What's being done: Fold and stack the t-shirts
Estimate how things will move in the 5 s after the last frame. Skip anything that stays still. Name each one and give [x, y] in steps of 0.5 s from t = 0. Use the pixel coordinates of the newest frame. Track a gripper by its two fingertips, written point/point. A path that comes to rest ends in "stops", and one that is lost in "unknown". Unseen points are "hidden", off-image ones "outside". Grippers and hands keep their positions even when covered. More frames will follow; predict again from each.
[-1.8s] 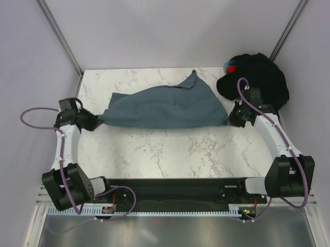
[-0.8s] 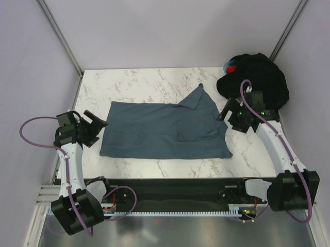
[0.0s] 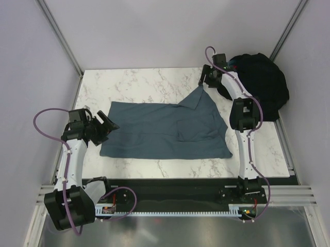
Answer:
blue-grey t-shirt: [169, 130] [169, 130] [168, 130] [166, 131] [166, 131] [165, 131] [164, 132] [163, 136] stops
robot's left gripper: [108, 137]/[118, 127] [111, 137]/[122, 127] [105, 121]/[116, 111] [109, 102]/[117, 95] [114, 104]/[119, 100] [115, 100]/[115, 100] [112, 97]/[112, 97] [108, 109]/[108, 109] [101, 127]/[111, 120] [105, 123]/[119, 116] [123, 131]/[136, 126]
robot's right gripper: [199, 84]/[208, 86] [198, 85]/[199, 85] [198, 82]/[198, 82] [193, 103]/[193, 103] [195, 116]/[195, 116] [197, 110]/[197, 110] [209, 98]/[209, 98] [213, 121]/[213, 121] [214, 136]/[218, 138] [209, 137]/[221, 143] [194, 135]/[206, 142]

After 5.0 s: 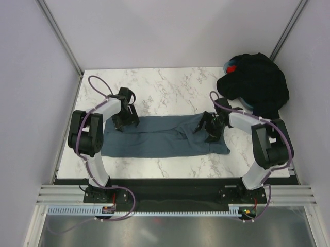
blue-grey t-shirt: [166, 136] [161, 125] [171, 124] [177, 123] [177, 123] [177, 123] [177, 123] [178, 127] [177, 117] [176, 110] [176, 109]
robot's left gripper: [123, 131]/[136, 127] [135, 141]/[147, 136] [171, 160]/[182, 154] [162, 151]/[174, 147] [148, 161]/[161, 158] [152, 165]/[163, 162] [156, 168]/[164, 165] [161, 173]/[161, 173] [161, 151]/[161, 151] [154, 125]/[154, 125] [155, 113]/[155, 113]
robot's right gripper: [194, 133]/[205, 141] [183, 98]/[192, 106] [172, 79]/[176, 88] [175, 76]/[181, 84] [197, 81]/[212, 85] [197, 155]/[210, 158] [201, 165]/[203, 165] [203, 172]/[203, 172] [203, 149]/[203, 149] [199, 116]/[199, 116] [198, 109]/[198, 109]

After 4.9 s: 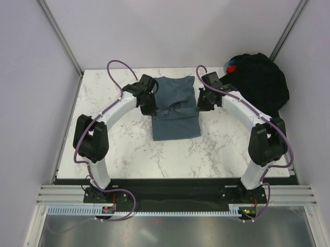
robot's left gripper: [155, 115]/[155, 115] [155, 110]/[158, 109] [142, 103]/[150, 100] [129, 124]/[137, 122] [123, 127]/[131, 126] [128, 129]/[137, 128] [139, 134]/[151, 130] [145, 134]/[156, 130] [148, 138]/[157, 134] [152, 137]/[157, 134] [154, 136]/[154, 136]
robot's right gripper: [198, 110]/[198, 110] [197, 106]/[197, 106] [198, 95]/[208, 98] [180, 118]/[190, 119] [176, 102]/[186, 102] [185, 101]/[197, 104] [192, 134]/[202, 136] [192, 132]/[201, 134] [194, 132]/[201, 133] [196, 134]/[196, 134] [196, 137]/[196, 137]

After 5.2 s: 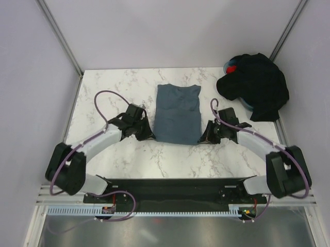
blue-grey t-shirt: [178, 115] [176, 128] [177, 126] [175, 122] [174, 120] [174, 118] [175, 119] [176, 120] [177, 121] [170, 118] [133, 104]
robot's left gripper: [155, 138]/[155, 138] [150, 141]/[150, 141] [151, 121]/[151, 121] [149, 107]/[149, 107] [148, 105]/[153, 102] [149, 100]/[157, 97] [164, 136]/[170, 134] [158, 134]/[165, 131] [167, 117]/[174, 115] [171, 124]/[178, 123] [132, 111]/[139, 109]
robot's right gripper: [199, 142]/[199, 142] [204, 142]/[204, 142] [204, 121]/[204, 121] [198, 106]/[198, 106] [190, 99]/[200, 103] [186, 99]/[198, 104] [183, 130]/[188, 133] [195, 126]/[206, 131] [203, 121]/[217, 124] [208, 130]/[223, 134] [207, 133]/[222, 136]

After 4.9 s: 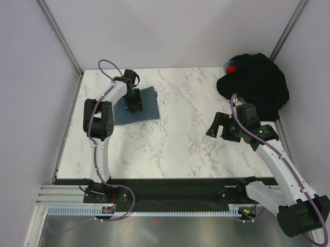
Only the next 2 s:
blue-grey t-shirt: [136, 106] [112, 90] [94, 84] stops
robot's left gripper: [135, 112]/[141, 110] [111, 95]/[118, 95] [90, 84]/[97, 85] [87, 73]/[100, 72] [99, 93]/[114, 87]
robot's right gripper: [207, 133]/[222, 136] [202, 133]/[216, 136] [197, 134]/[210, 137] [196, 132]/[209, 135] [197, 128]/[210, 129]

